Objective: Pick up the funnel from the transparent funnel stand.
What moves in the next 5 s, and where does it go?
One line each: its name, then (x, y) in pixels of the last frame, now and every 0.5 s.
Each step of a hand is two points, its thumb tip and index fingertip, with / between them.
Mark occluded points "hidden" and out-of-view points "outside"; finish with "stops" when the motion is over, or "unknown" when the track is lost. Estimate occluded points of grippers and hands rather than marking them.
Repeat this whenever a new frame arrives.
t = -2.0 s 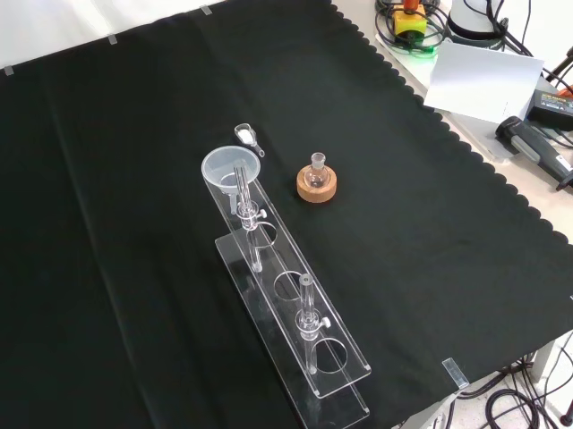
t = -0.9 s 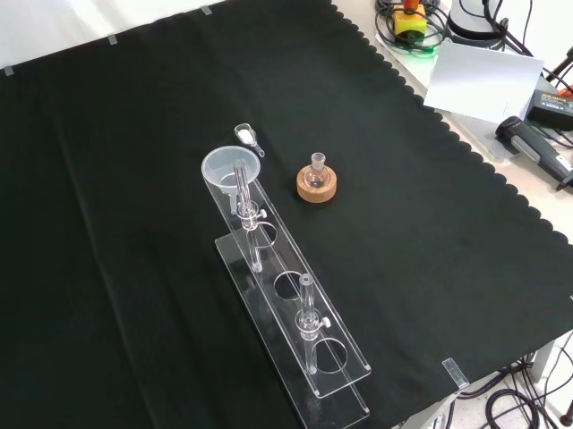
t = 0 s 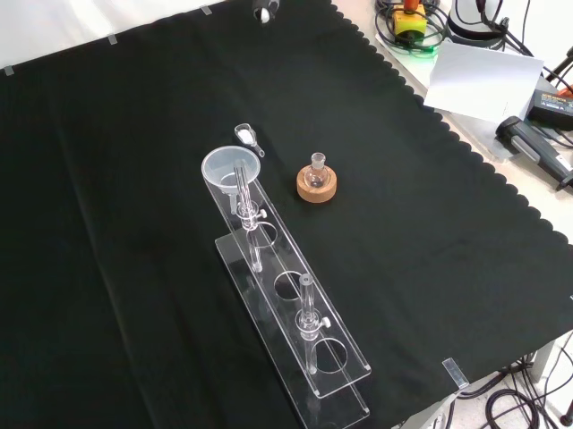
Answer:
white five-fingered robot hand: (263, 20)/(148, 0) (265, 44)/(148, 2) (271, 68)/(152, 35) (283, 84)/(164, 49) (290, 97)/(174, 63) (295, 109)/(184, 76) (295, 120)/(187, 92) (297, 119)/(192, 93) (317, 113)/(221, 91) (320, 126)/(221, 107) (300, 133)/(197, 112)

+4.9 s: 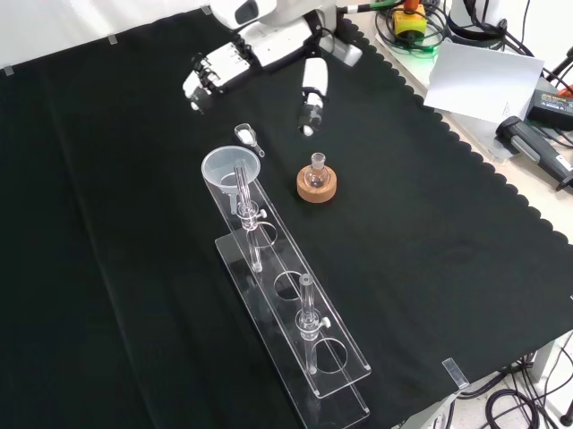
white five-fingered robot hand: (306, 134)/(203, 113) (276, 130)/(173, 109) (265, 134)/(162, 114) (265, 142)/(163, 124) (263, 149)/(162, 134) (263, 157)/(164, 144) (271, 167)/(173, 158) (283, 175)/(186, 168) (293, 176)/(199, 170) (296, 175)/(204, 168) (292, 172)/(200, 165)

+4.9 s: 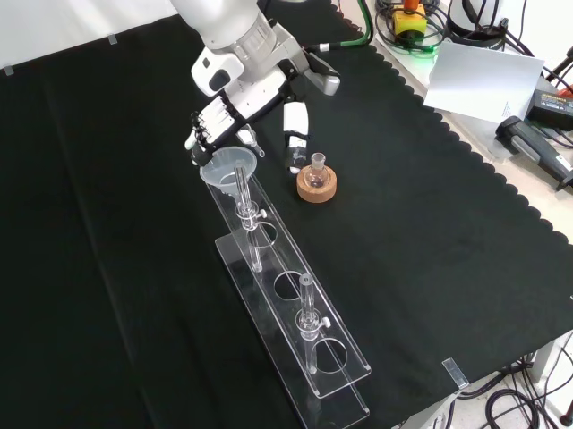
white five-fingered robot hand: (294, 173)/(201, 165) (284, 170)/(193, 162) (275, 168)/(184, 159) (267, 167)/(176, 159) (260, 171)/(168, 165) (260, 176)/(168, 171) (261, 178)/(174, 173) (262, 181)/(179, 176) (259, 186)/(179, 181) (255, 195)/(178, 188) (261, 193)/(184, 186)

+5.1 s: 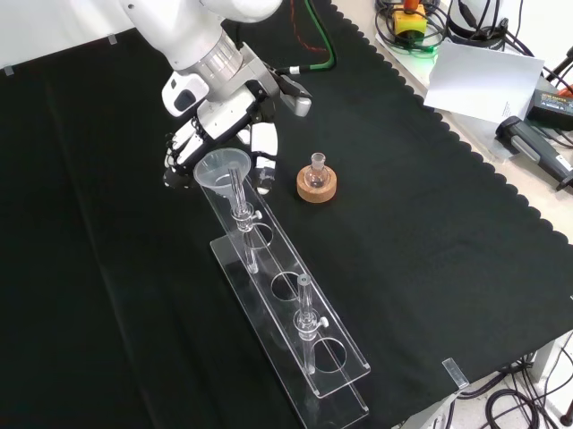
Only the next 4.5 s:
translucent plastic funnel: (223, 174) (223, 174) (228, 172) (238, 166) (243, 163) (244, 161) (241, 148) (242, 129) (248, 108) (254, 94)
transparent funnel stand: (285, 303) (285, 303) (287, 302) (292, 298) (295, 297) stops
white five-fingered robot hand: (262, 192)/(185, 185) (258, 194)/(185, 187) (260, 191)/(191, 184) (269, 179)/(201, 173) (271, 172)/(204, 174) (271, 172)/(208, 175) (272, 163)/(205, 162) (272, 149)/(201, 142) (276, 131)/(205, 118) (282, 118)/(209, 105)

